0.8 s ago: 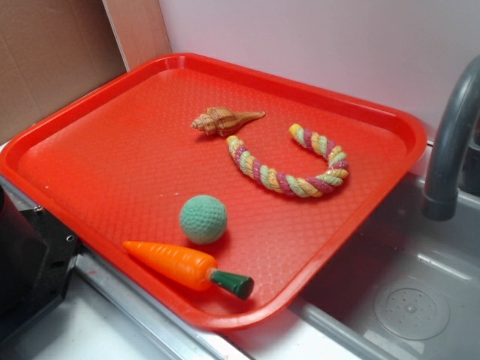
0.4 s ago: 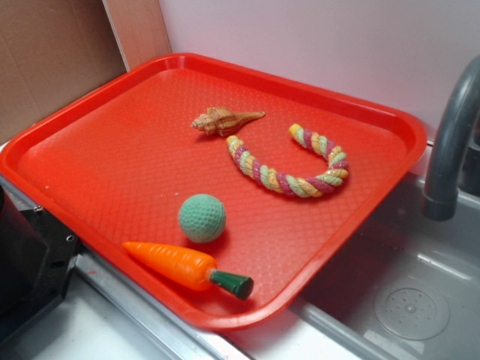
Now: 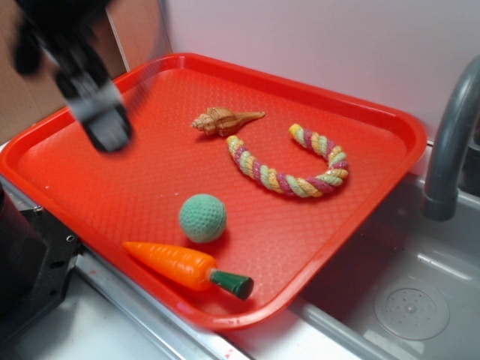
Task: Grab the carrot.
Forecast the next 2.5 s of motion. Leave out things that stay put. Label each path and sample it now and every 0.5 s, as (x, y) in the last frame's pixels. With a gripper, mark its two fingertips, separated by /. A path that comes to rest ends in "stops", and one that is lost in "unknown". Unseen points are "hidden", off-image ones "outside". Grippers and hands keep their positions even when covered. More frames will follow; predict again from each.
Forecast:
orange toy carrot: (188, 268) (188, 268) (188, 268) (188, 268) (177, 261) (163, 252)
green crocheted ball: (203, 218) (203, 218) (203, 218) (203, 218) (208, 218) (215, 218)
robot's right gripper: (100, 93)/(120, 133) (134, 127)/(148, 175) (139, 153)/(150, 204) (163, 235)/(166, 293) (202, 257)/(209, 310) (199, 268)/(203, 309)

